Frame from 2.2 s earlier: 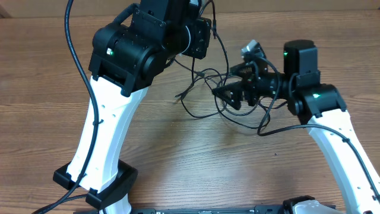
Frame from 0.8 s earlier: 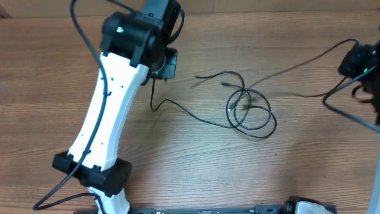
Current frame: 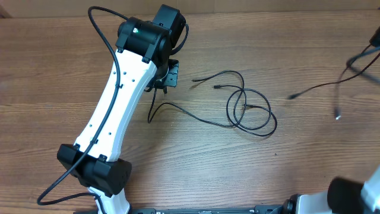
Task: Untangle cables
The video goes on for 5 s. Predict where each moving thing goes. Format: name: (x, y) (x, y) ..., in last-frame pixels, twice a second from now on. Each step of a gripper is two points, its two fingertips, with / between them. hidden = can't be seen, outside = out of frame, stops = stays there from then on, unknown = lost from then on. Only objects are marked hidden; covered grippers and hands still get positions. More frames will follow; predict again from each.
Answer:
thin black USB cable: (347, 83) (344, 97) (349, 107) (350, 118) stops
thin black USB cable: (246, 105) (246, 105) (246, 105) (246, 105) (246, 105) (246, 105) (246, 107) (253, 101) (286, 68) (341, 80) (353, 101)
thin black USB cable: (199, 108) (199, 108) (199, 108) (199, 108) (195, 110) (191, 111) (189, 111) (192, 108) (198, 99) (179, 105) (155, 115)
robot's left gripper: (159, 84)/(159, 84) (157, 87)/(157, 87) (157, 86)/(157, 87) (157, 88)/(157, 88) (129, 118)/(129, 118) (141, 99)/(141, 99) (133, 94)/(133, 94) (134, 96)/(134, 96) (126, 99)/(126, 99) (79, 104)/(79, 104) (105, 98)/(105, 97)
robot's right gripper: outside outside outside (350, 58)/(370, 75) (293, 83)/(316, 91) (245, 118)/(268, 118) (231, 132)/(251, 127) (245, 128)/(245, 128) (347, 29)/(347, 29) outside outside

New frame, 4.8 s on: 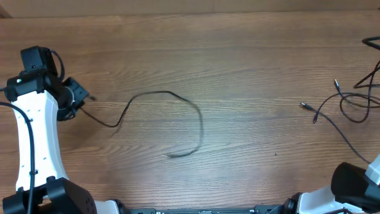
thin black USB cable: (362, 96) (343, 107) (330, 115) (327, 118) stops
thin black USB cable: (153, 116) (156, 113) (185, 107) (204, 104) (205, 105) (205, 105) (205, 105) (205, 105) (205, 105) (207, 106) (215, 102)
robot's left gripper: (79, 105)/(79, 105) (127, 91)/(128, 91) (182, 67)/(188, 67) (147, 83)/(164, 82) (124, 93)/(142, 88) stops
robot's right gripper: outside outside (337, 54)/(362, 71) (279, 63)/(306, 69) (234, 98)/(259, 101) (215, 117)/(238, 120) (212, 111)/(233, 119) (214, 111)/(235, 121) (217, 116)/(232, 124) (224, 124)/(226, 125) (243, 108)/(243, 108)

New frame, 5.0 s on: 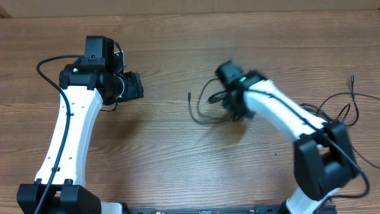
thin black USB cable: (215, 102) (287, 94) (304, 94) (308, 94) (308, 94) (308, 94) (308, 94) (308, 94) (311, 95) (329, 100) (355, 106)
robot's right gripper: (243, 108)/(243, 108) (342, 80)/(342, 80) (373, 73)/outside (291, 71)/(316, 80) (252, 77)/(277, 80) (254, 67)/(275, 81) (264, 68)/(273, 75) (267, 71)/(273, 76) (273, 79)/(273, 79) (360, 80)/(360, 80) (334, 68)/(351, 86)

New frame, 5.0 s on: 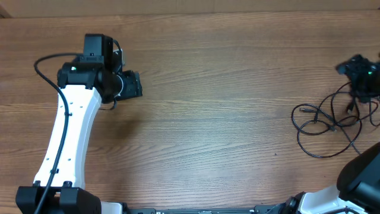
robot's left gripper: (120, 92)/(141, 87) (103, 109)/(136, 102) (96, 136)/(131, 128) (88, 143)/(123, 135) (87, 156)/(122, 147) stops
robot's right gripper: (334, 68)/(351, 86) (264, 84)/(292, 88) (257, 101)/(288, 105) (281, 108)/(316, 111) (288, 125)/(325, 128) (290, 126)/(328, 129) (300, 110)/(338, 113) (291, 113)/(326, 112) (273, 120)/(304, 119) stops

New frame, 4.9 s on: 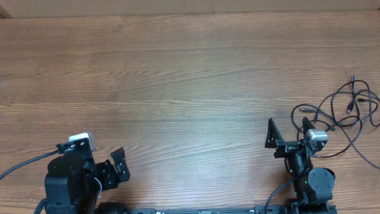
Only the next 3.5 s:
robot's left gripper: (87, 159)/(123, 150) (87, 152)/(122, 144) (102, 124)/(133, 123) (106, 121)/(138, 124) (110, 124)/(141, 127) stops

